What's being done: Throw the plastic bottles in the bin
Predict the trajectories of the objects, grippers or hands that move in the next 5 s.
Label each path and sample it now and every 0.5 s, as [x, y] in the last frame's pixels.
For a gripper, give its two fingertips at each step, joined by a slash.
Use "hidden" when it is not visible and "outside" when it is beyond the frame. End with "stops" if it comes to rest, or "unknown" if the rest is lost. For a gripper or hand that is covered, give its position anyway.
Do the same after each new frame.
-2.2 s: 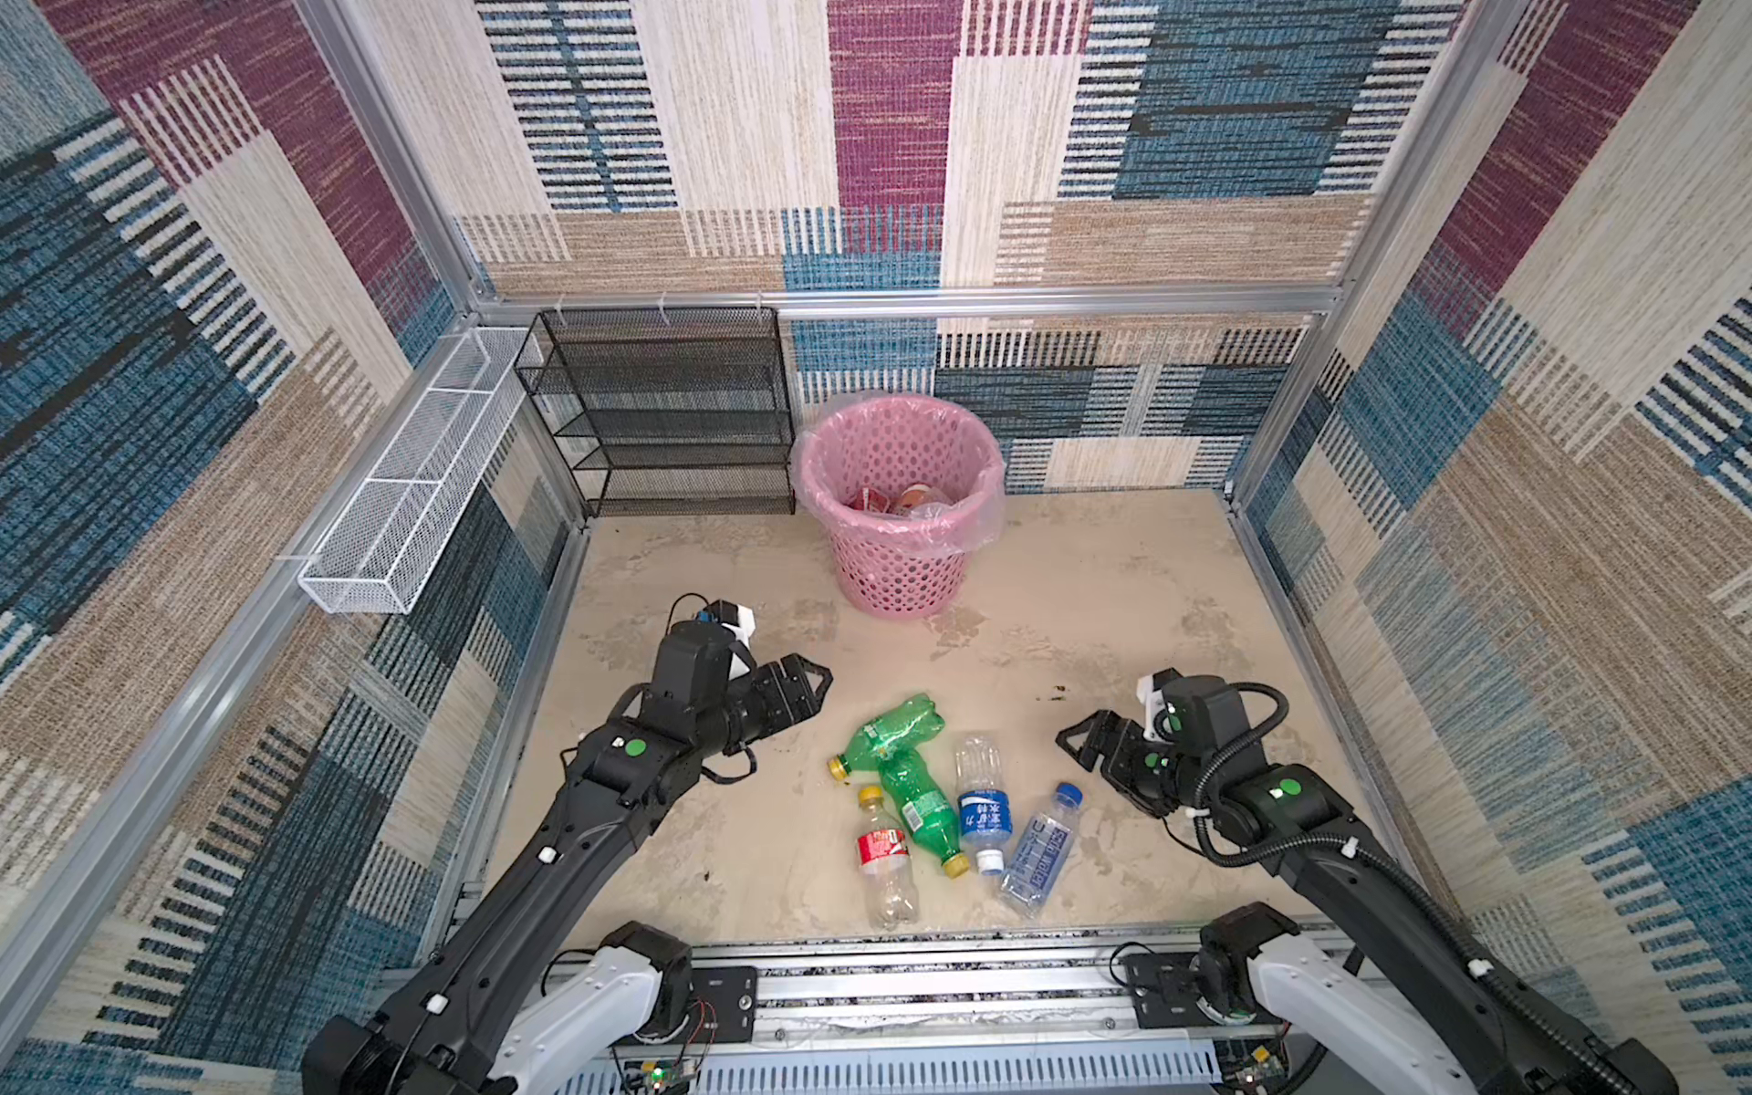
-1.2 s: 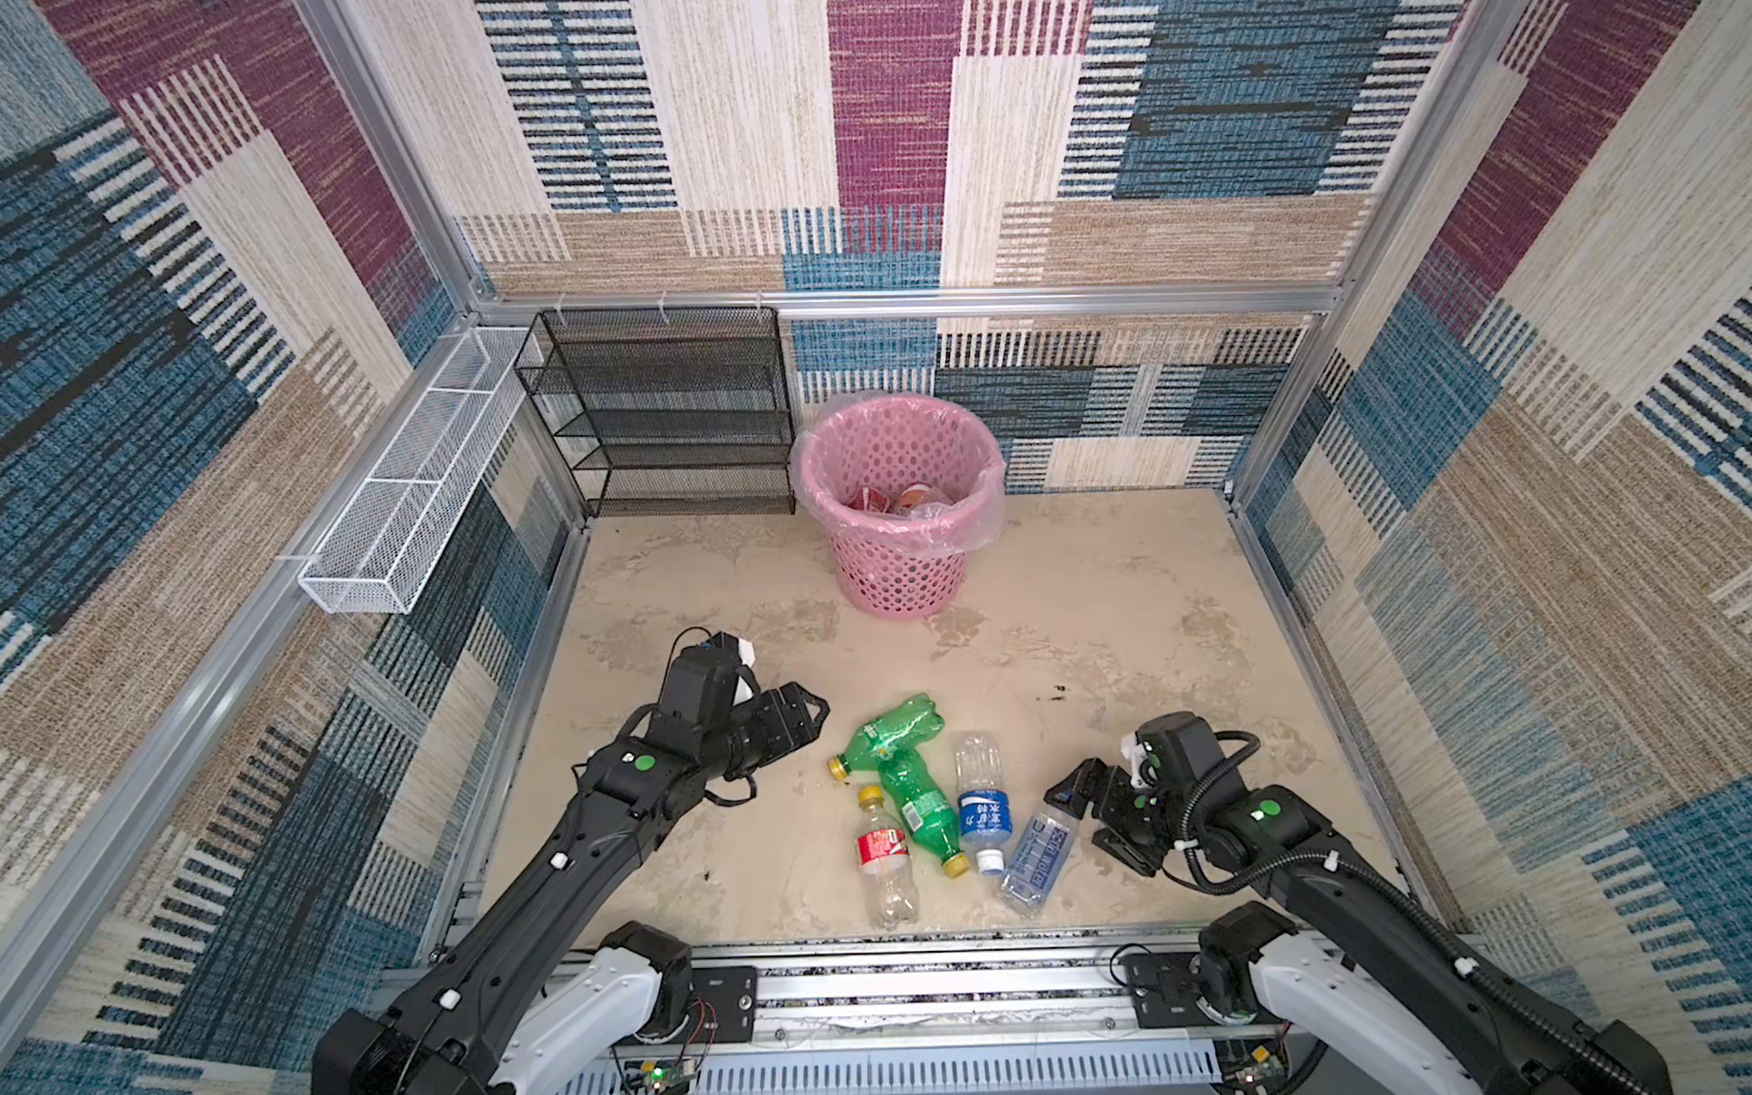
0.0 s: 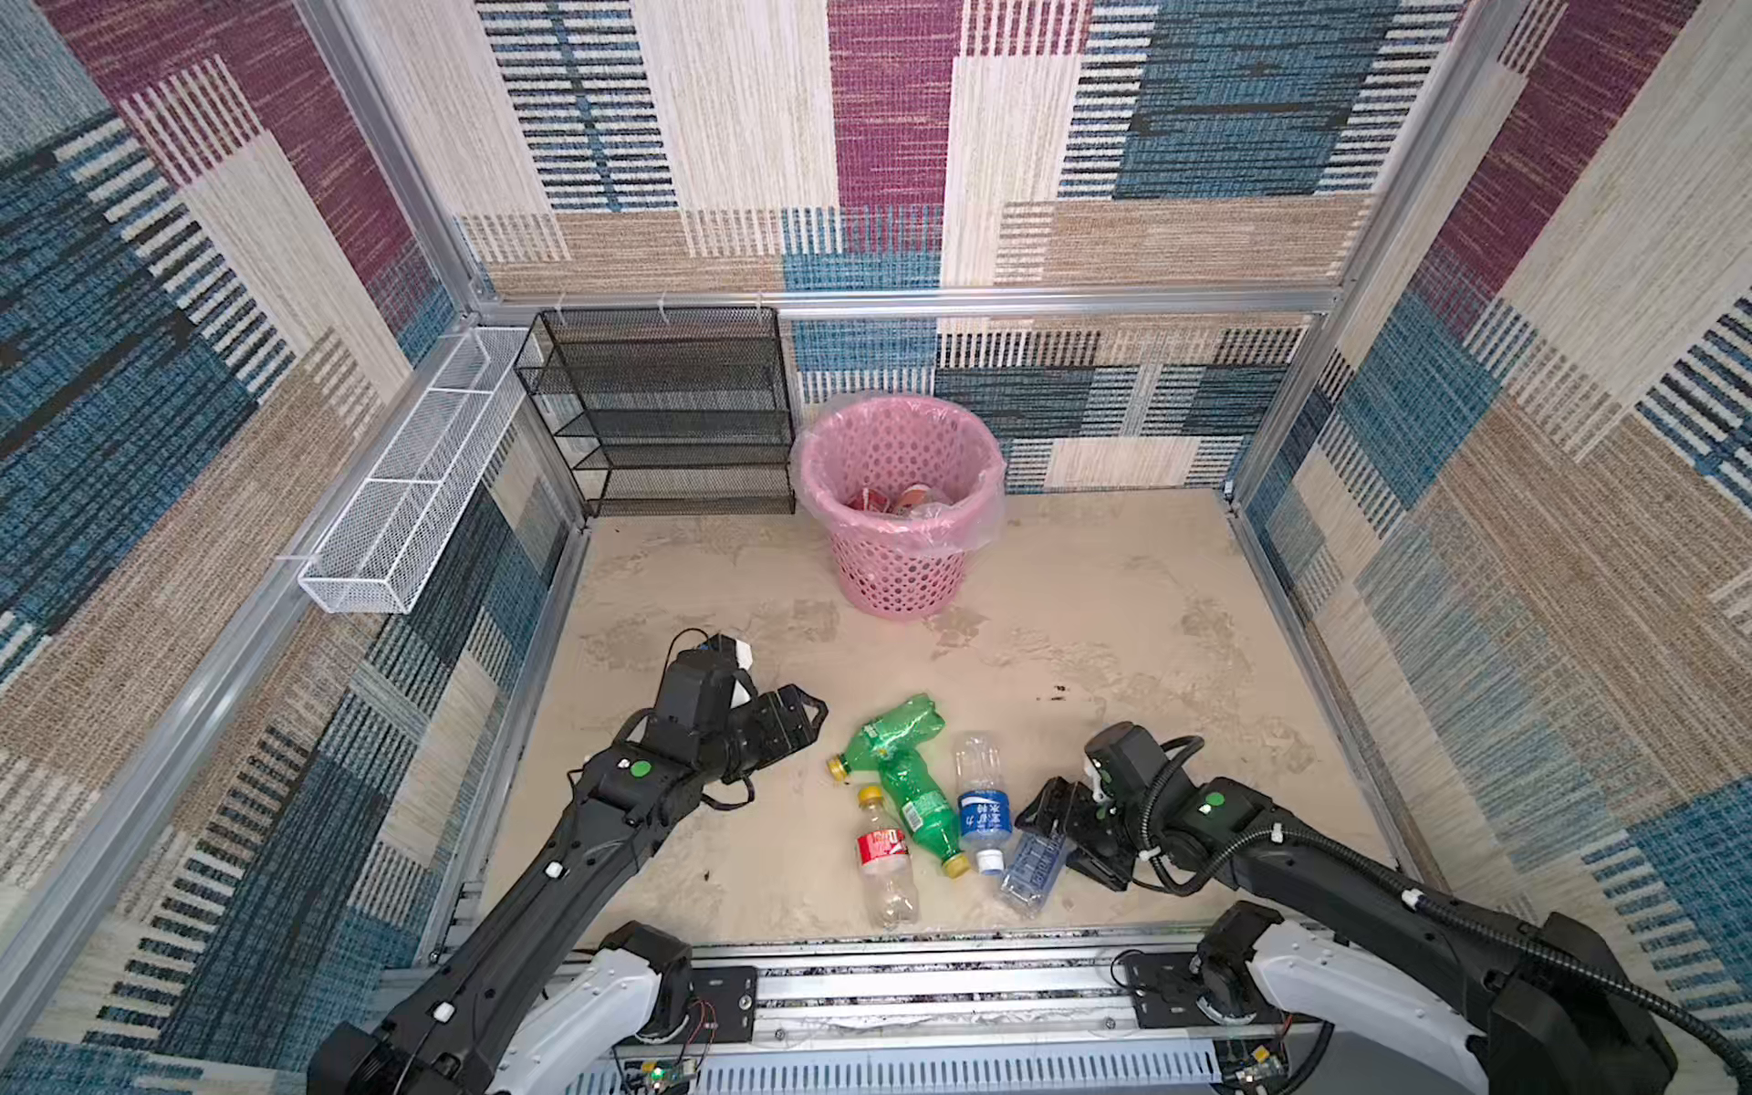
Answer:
clear bottle with blue cap: [1040, 849] [1040, 851] [1040, 843] [1044, 828] [1050, 802] [1047, 683] [932, 383] [883, 478] [887, 493] stops
left gripper: [827, 706]/[794, 684] [827, 706]/[794, 687] [827, 706]/[791, 687] [827, 706]/[791, 687] [826, 706]/[791, 686] [820, 700]/[787, 679] [811, 678]/[776, 661] [809, 693]/[776, 674] [817, 714]/[784, 690] [831, 740]/[801, 711] [854, 779]/[831, 745]
right gripper: [1016, 821]/[1068, 862] [1018, 826]/[1065, 865] [1022, 820]/[1065, 855] [1027, 807]/[1068, 842] [1034, 783]/[1075, 819] [1034, 659]/[1071, 697] [960, 309]/[988, 359] [982, 465]/[1011, 505] [997, 642]/[1026, 672] [995, 694]/[1028, 722] [997, 704]/[1033, 732]

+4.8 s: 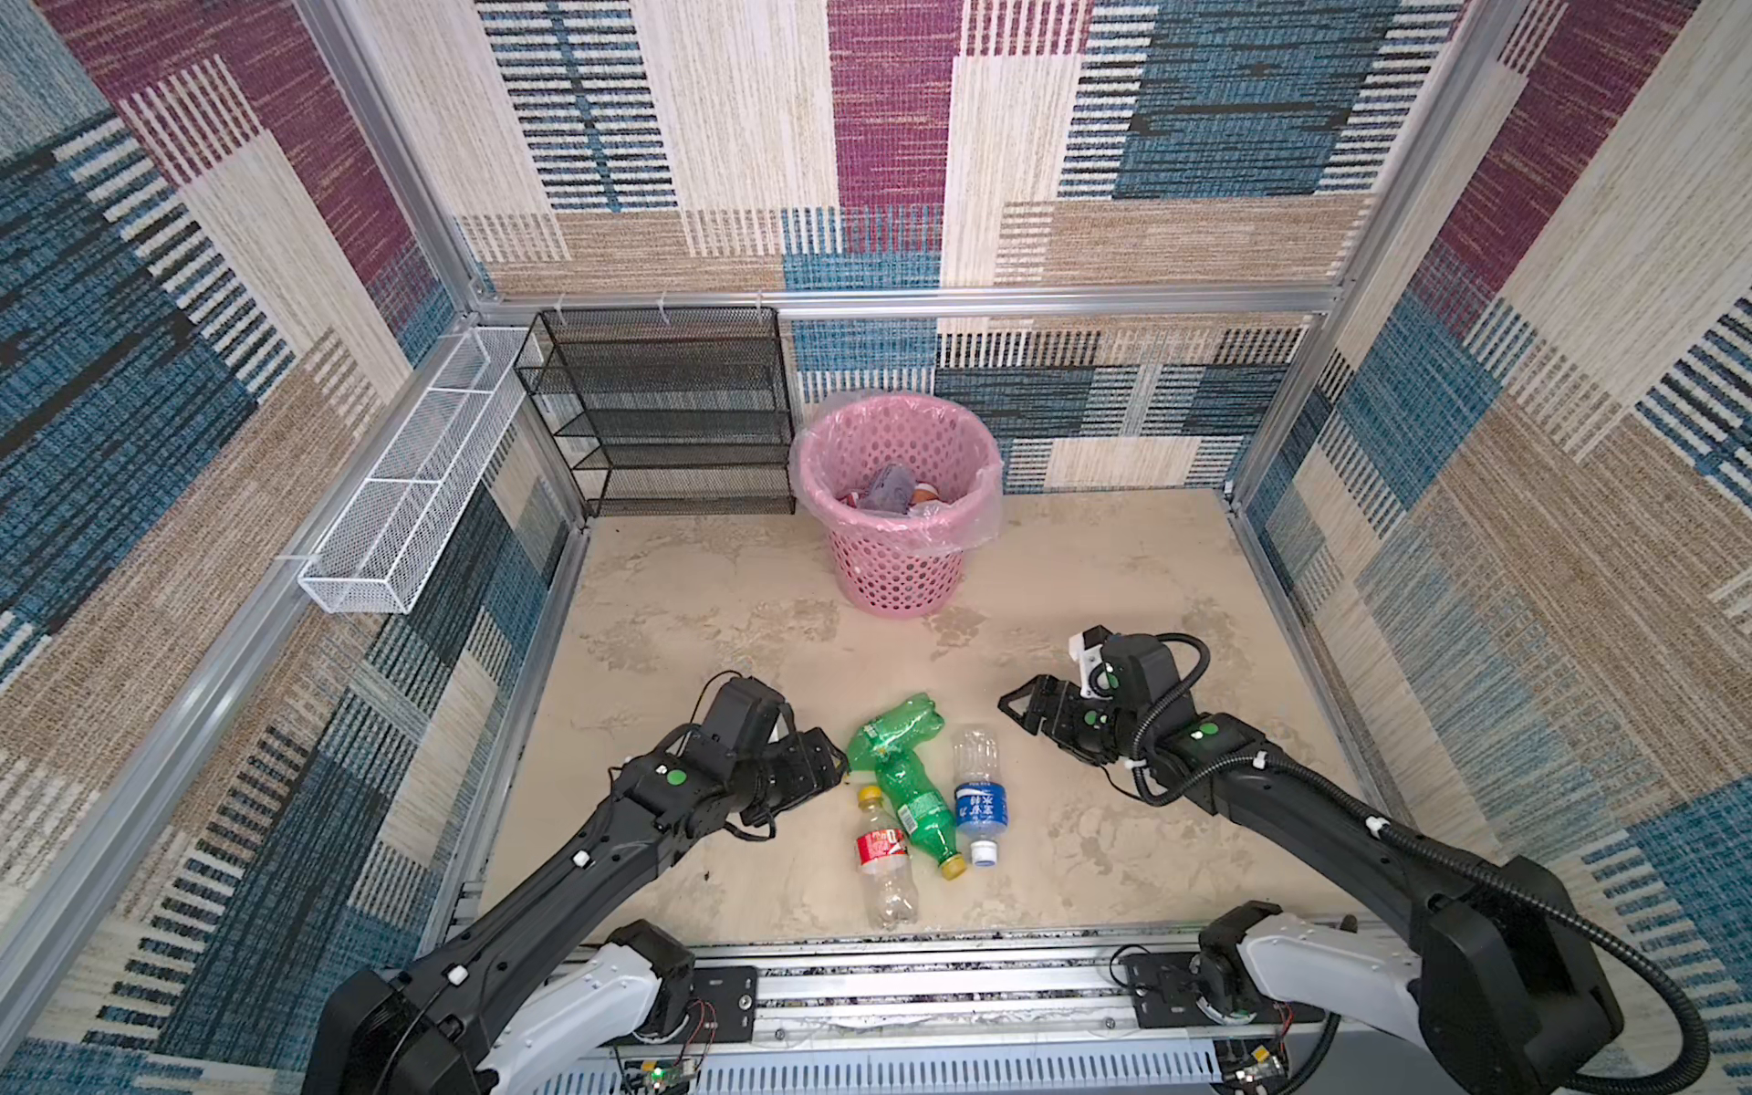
clear bottle with red label: [884, 857] [884, 857] [884, 857] [884, 857] [877, 859] [862, 856] [848, 849] [832, 815] [839, 681] [885, 466] [918, 465]
left gripper: [846, 764]/[821, 731] [871, 809]/[850, 774] [892, 840]/[876, 802] [902, 848]/[886, 810] [899, 849]/[885, 817] [886, 845]/[872, 819] [870, 838]/[857, 812] [851, 804]/[835, 781] [856, 671]/[837, 649] [856, 461]/[825, 438] [813, 502]/[770, 486]

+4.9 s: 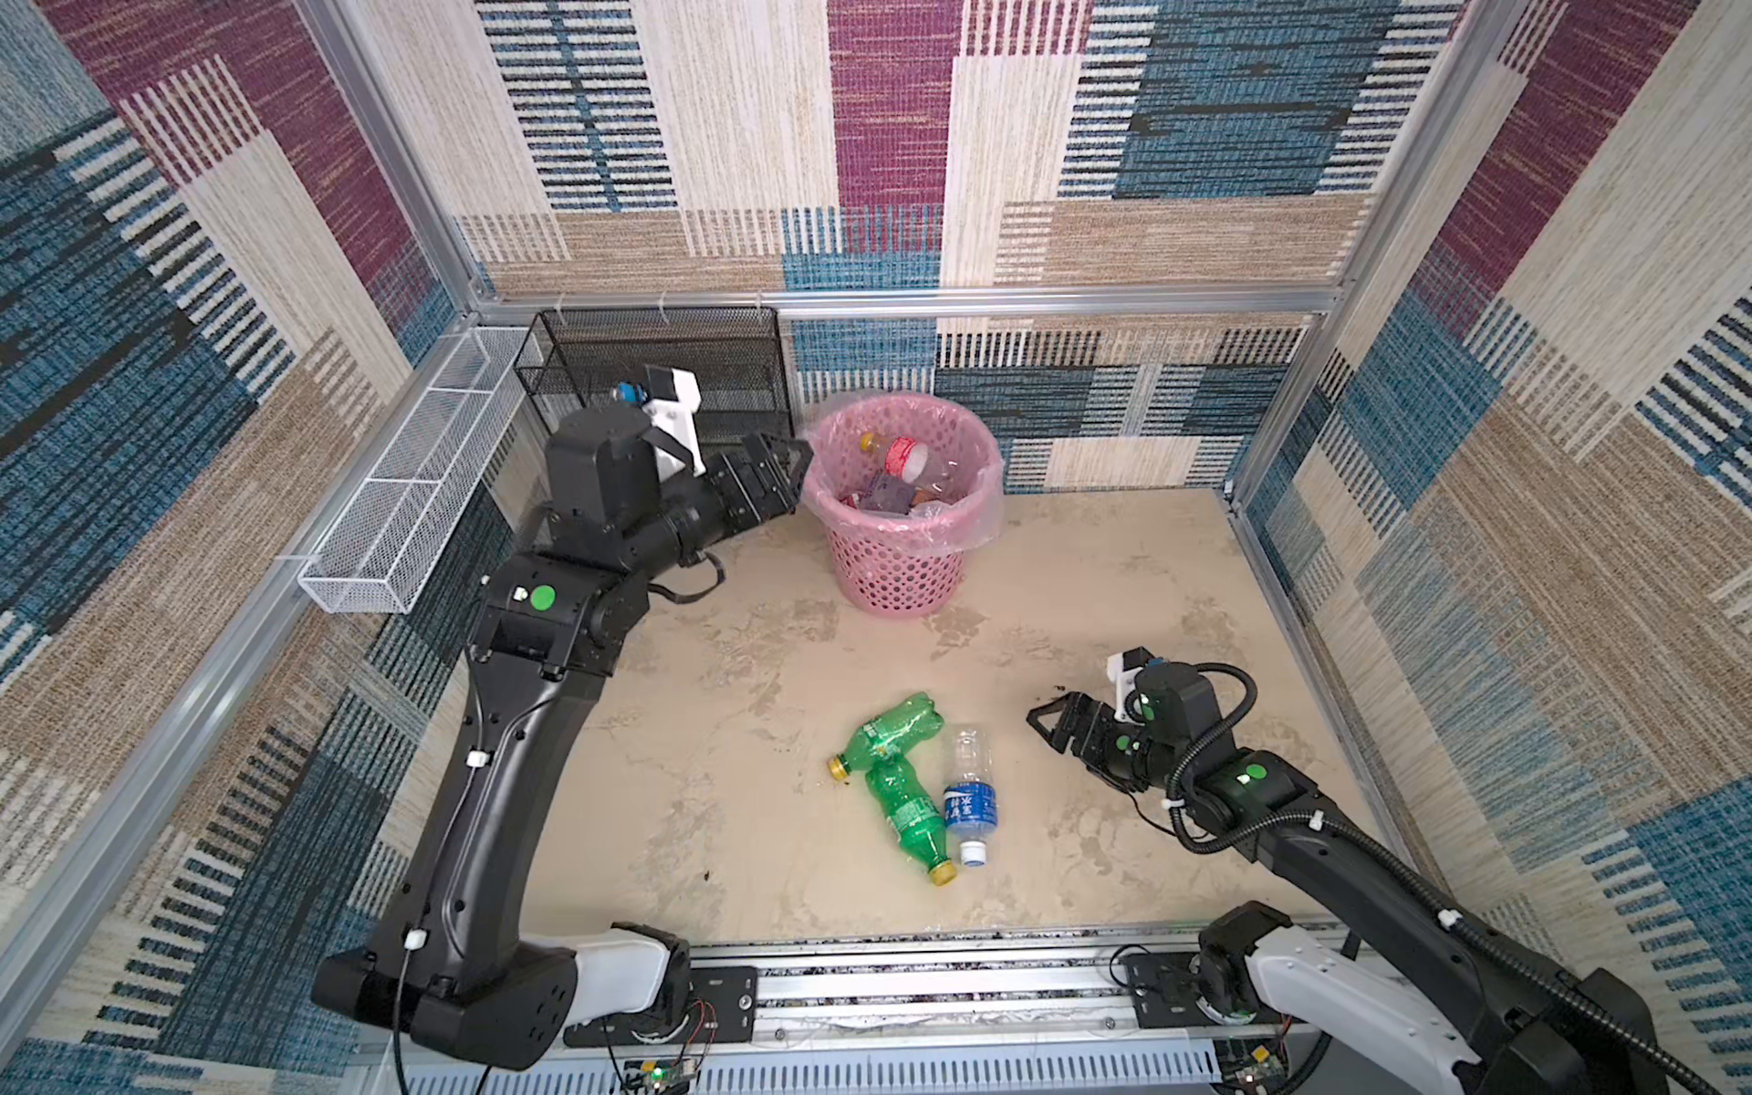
blue-label bottle with white cap: [969, 794] [969, 794] [969, 794] [969, 794] [969, 794] [969, 794] [971, 794] [976, 796] [984, 795] [1004, 781] [1026, 718]
left gripper: [810, 452]/[766, 438] [820, 639]/[780, 618] [826, 724]/[787, 700] stops
right gripper: [1026, 714]/[1059, 750] [1003, 742]/[1038, 772] [981, 758]/[1014, 785] [962, 767]/[994, 795] [952, 776]/[984, 801] [948, 782]/[981, 804] [949, 785]/[982, 807] [954, 788]/[987, 810] [962, 785]/[995, 809] [984, 770]/[1017, 796] [1008, 706]/[1041, 734]

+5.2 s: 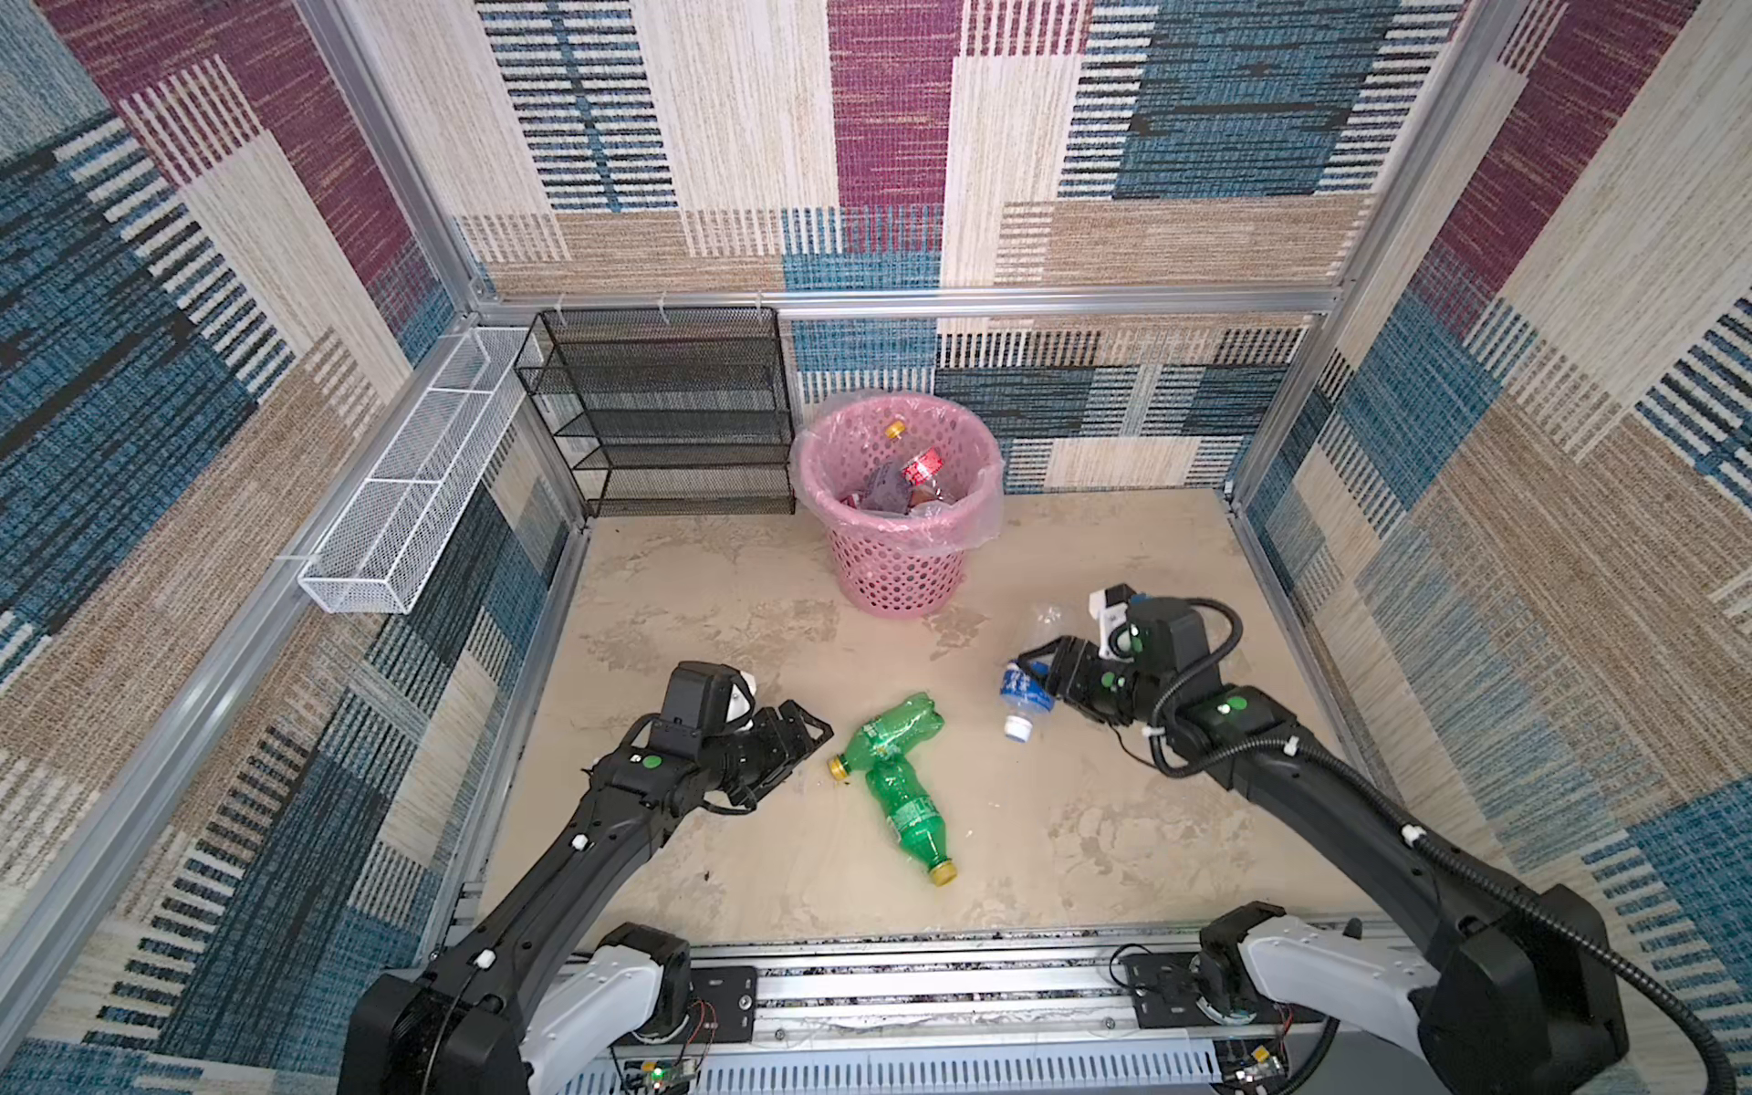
blue-label bottle with white cap: [1032, 673] [960, 480] [912, 474] stops
right gripper: [1016, 660]/[1048, 690] [997, 518]/[1030, 558] [1013, 605]/[1043, 644] [980, 726]/[1013, 758] [929, 777]/[964, 803] [900, 798]/[933, 822] [891, 812]/[922, 834] [888, 816]/[920, 838] [890, 819]/[921, 841] [897, 823]/[927, 845] [915, 823]/[945, 848]

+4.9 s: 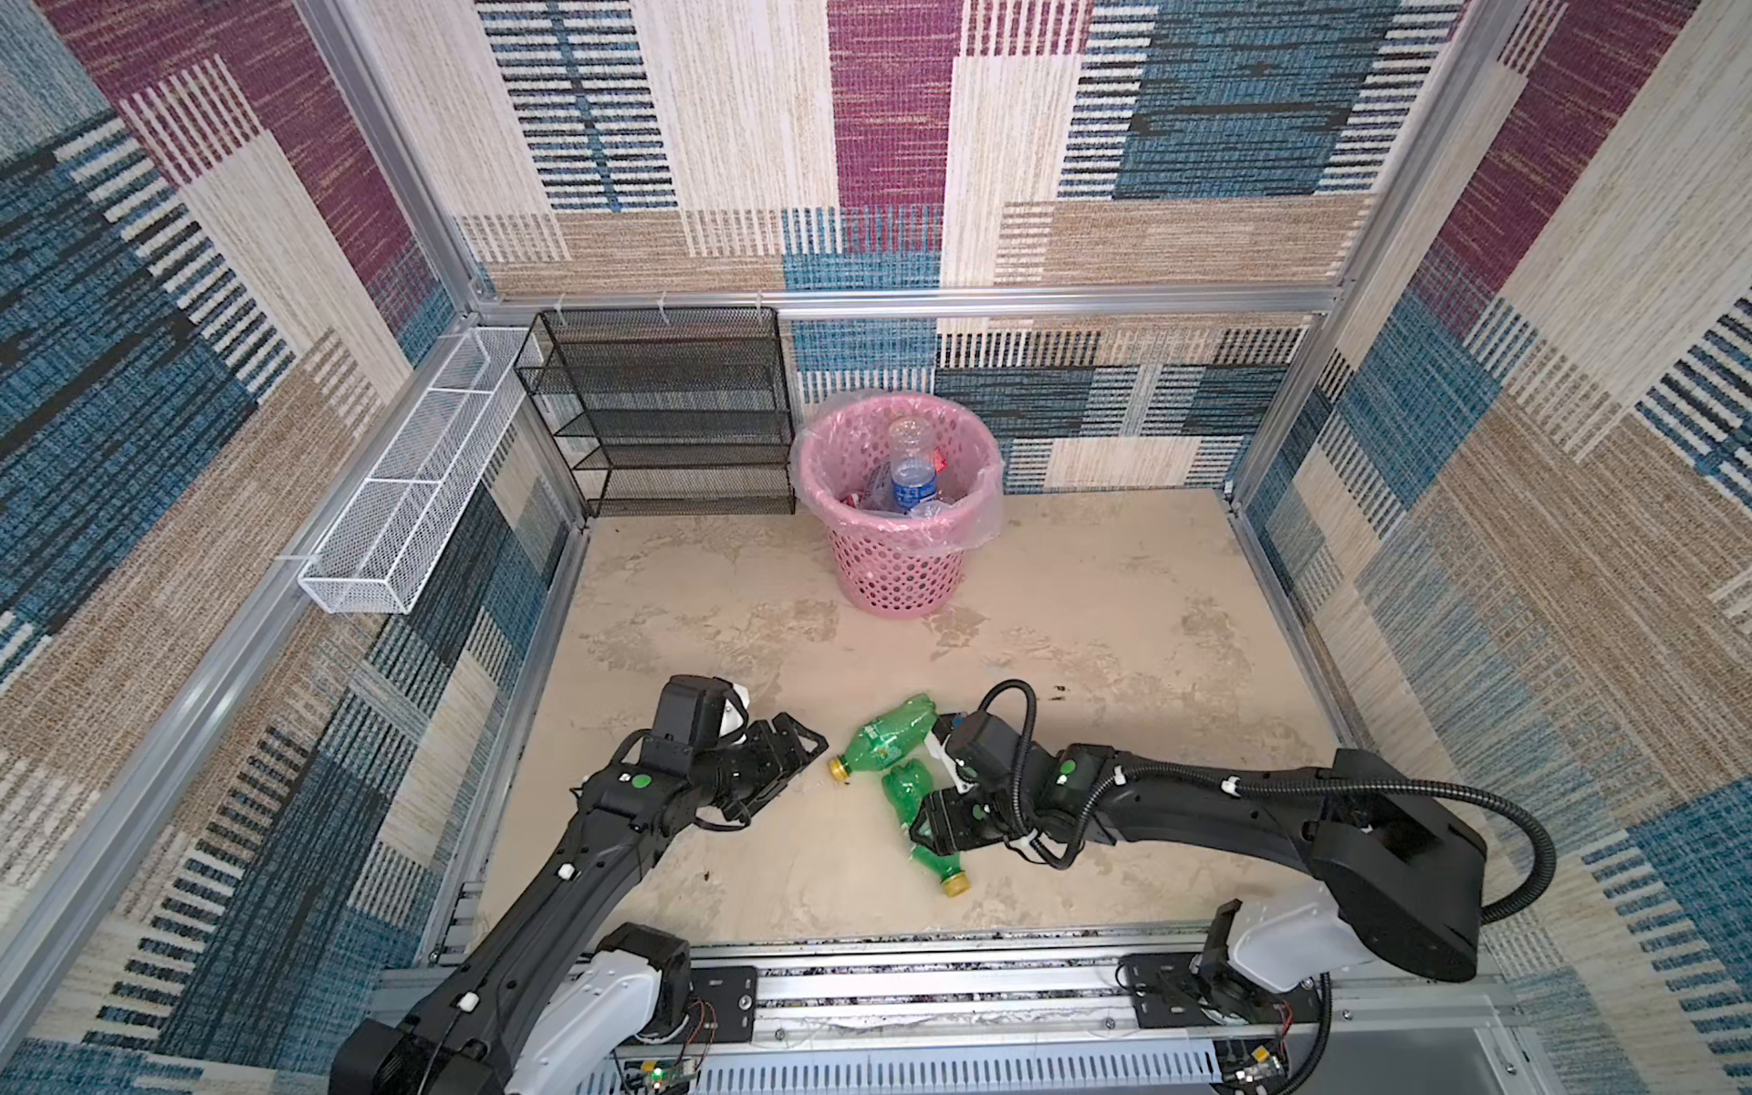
green bottle with yellow cap: [925, 824] [956, 806] [1006, 781] [1035, 657] [892, 479] [857, 490] stops
left gripper: [827, 739]/[783, 712] [829, 739]/[785, 712] [831, 737]/[787, 708] [832, 734]/[788, 706] [829, 709]/[783, 684] [829, 731]/[788, 704] [838, 709]/[805, 679] [877, 744]/[875, 696] [901, 764]/[914, 712] stops
right gripper: [909, 827]/[939, 851] [942, 808]/[972, 837] [989, 782]/[1021, 816] [1018, 657]/[1048, 693] [991, 408]/[1026, 463] [1007, 646]/[1043, 684] [1007, 706]/[1046, 742] [1009, 712]/[1048, 748] stops

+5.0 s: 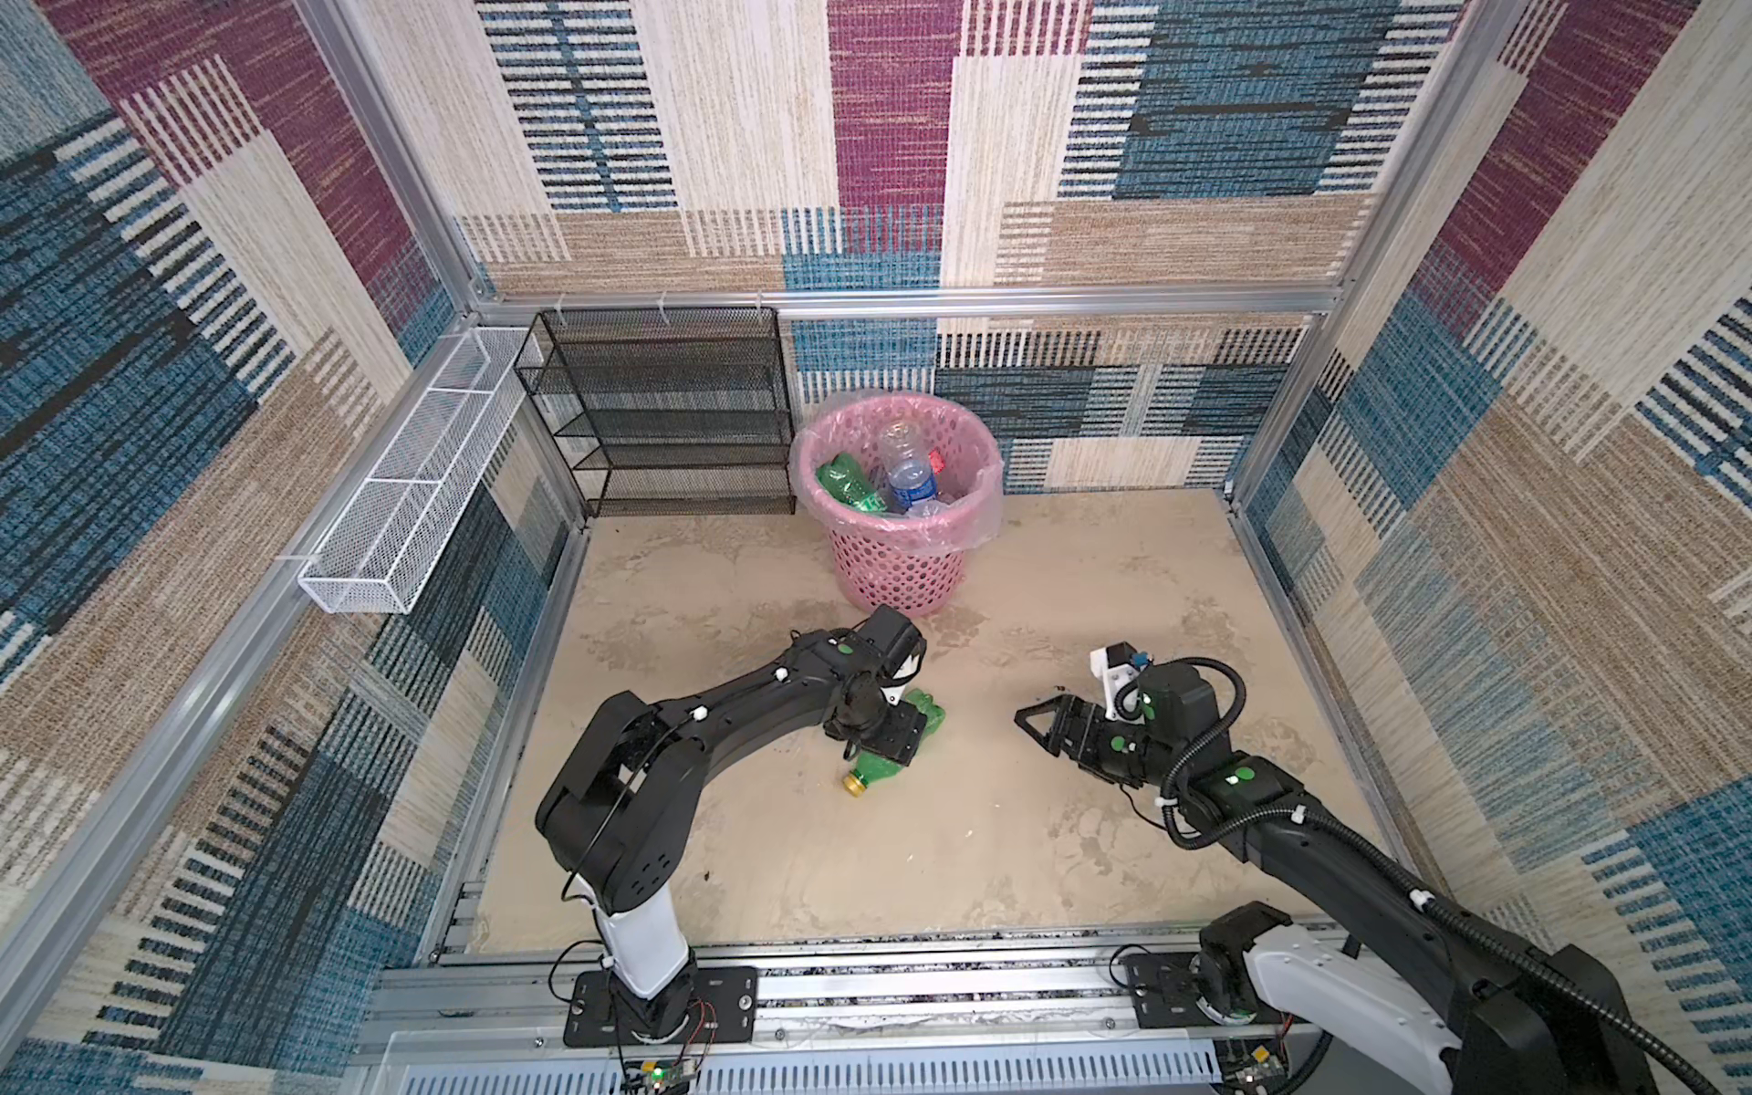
green bottle with yellow cap: [895, 739] [900, 743] [898, 747] [873, 769] [873, 479] [889, 481] stops
left gripper: [906, 761]/[920, 717] [906, 762]/[919, 721] [903, 764]/[914, 723] [881, 783]/[881, 736] [884, 512]/[884, 471] [863, 524]/[833, 504] [808, 585]/[773, 562] [731, 679]/[706, 635] [693, 712]/[662, 668] [704, 728]/[673, 679] [723, 701]/[706, 649]
right gripper: [1013, 717]/[1054, 756] [1015, 720]/[1053, 758] [1013, 720]/[1051, 758] [1005, 717]/[1043, 753] [1005, 704]/[1043, 739] [1007, 709]/[1045, 745] [1047, 680]/[1074, 719] [1114, 627]/[1120, 671] [1191, 660]/[1161, 714] [1188, 657]/[1158, 712] [1177, 621]/[1155, 682]

